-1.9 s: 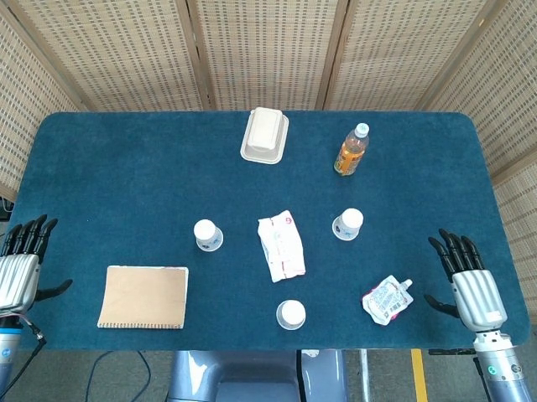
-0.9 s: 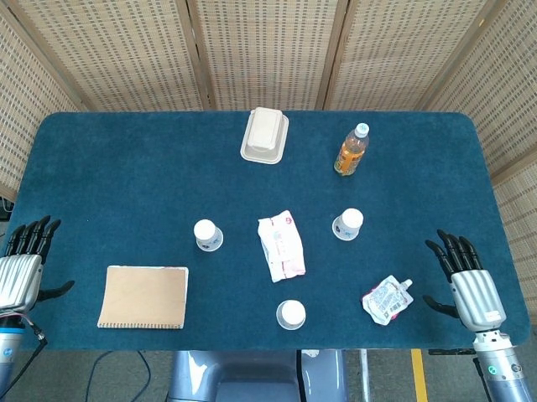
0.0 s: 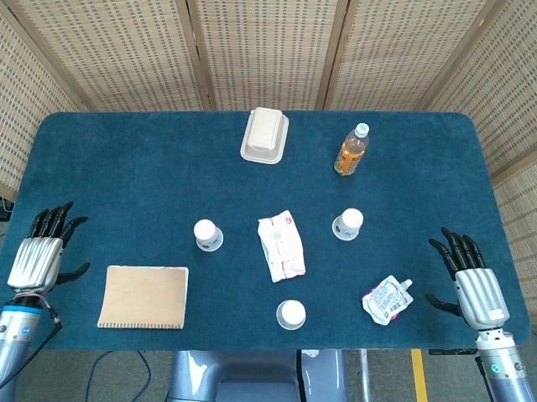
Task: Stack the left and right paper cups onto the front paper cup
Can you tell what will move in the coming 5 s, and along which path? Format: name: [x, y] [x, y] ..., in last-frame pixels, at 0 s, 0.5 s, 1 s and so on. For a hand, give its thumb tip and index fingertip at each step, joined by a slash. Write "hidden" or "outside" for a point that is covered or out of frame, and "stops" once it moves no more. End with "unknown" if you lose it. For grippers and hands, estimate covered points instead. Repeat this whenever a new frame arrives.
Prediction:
white paper cup: [208, 234] [208, 234] [208, 234] [208, 234] [208, 235] [211, 236] [235, 235] [263, 241] [287, 259] [297, 276] [300, 291]
left robot hand: [89, 263]/[87, 219] [120, 244]/[125, 205] [151, 235]/[161, 198] [173, 240]/[187, 200] [191, 245]/[209, 205] [200, 247]/[213, 215] [222, 246]/[236, 215] [249, 252]/[265, 222] [272, 267]/[289, 239] [280, 281]/[299, 254] [283, 293]/[303, 269]
right robot hand: [425, 294]/[429, 240] [427, 293]/[432, 238] [432, 289]/[439, 235] [438, 285]/[447, 231] [443, 283]/[454, 228] [446, 283]/[458, 228] [449, 281]/[461, 228] [451, 281]/[464, 229] [453, 281]/[464, 230] stops

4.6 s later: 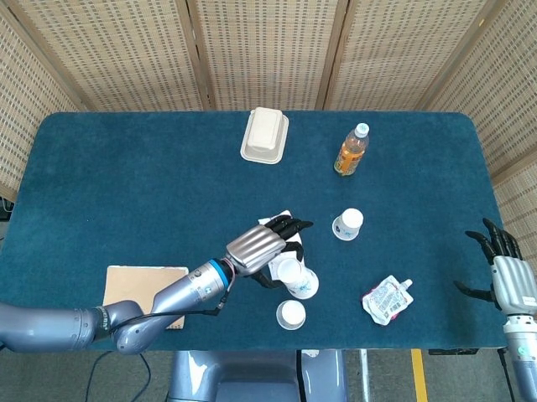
white paper cup: [298, 279] [299, 292] [296, 299] [293, 307] [292, 313] stops
left robot hand: [280, 283]/[300, 257] [282, 295]/[303, 270] [280, 302]/[303, 278] [278, 308]/[305, 284] [278, 308]/[315, 276] [259, 291]/[293, 250] [186, 263]/[200, 212] [115, 265]/[114, 211] [99, 267]/[96, 212] stops
right robot hand: [454, 281]/[466, 232] [456, 282]/[468, 232] [457, 282]/[469, 233] [458, 281]/[470, 234] [460, 281]/[472, 235] [459, 282]/[470, 235] [448, 281]/[456, 233] [413, 270]/[413, 224] [361, 246]/[353, 210] [352, 238]/[344, 205] [356, 235]/[348, 201]

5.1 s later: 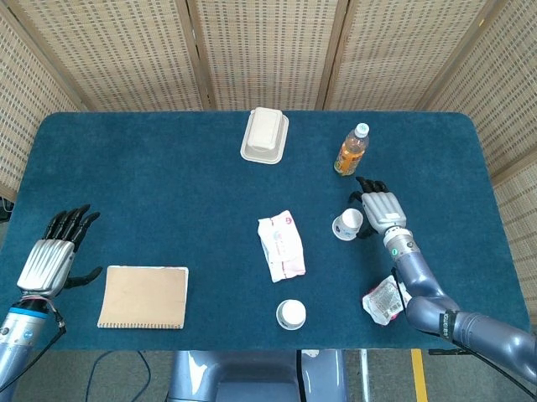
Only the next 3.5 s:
white paper cup: [347, 224] [342, 225] [331, 236] [328, 270] [327, 298] [316, 309] [302, 313] [294, 310]
right robot hand: [357, 234]/[349, 201] [352, 234]/[346, 206] [343, 245]/[337, 218] [344, 280]/[334, 252] [346, 308]/[333, 280] [335, 319]/[320, 291] [322, 322]/[305, 293] [314, 317]/[291, 283]

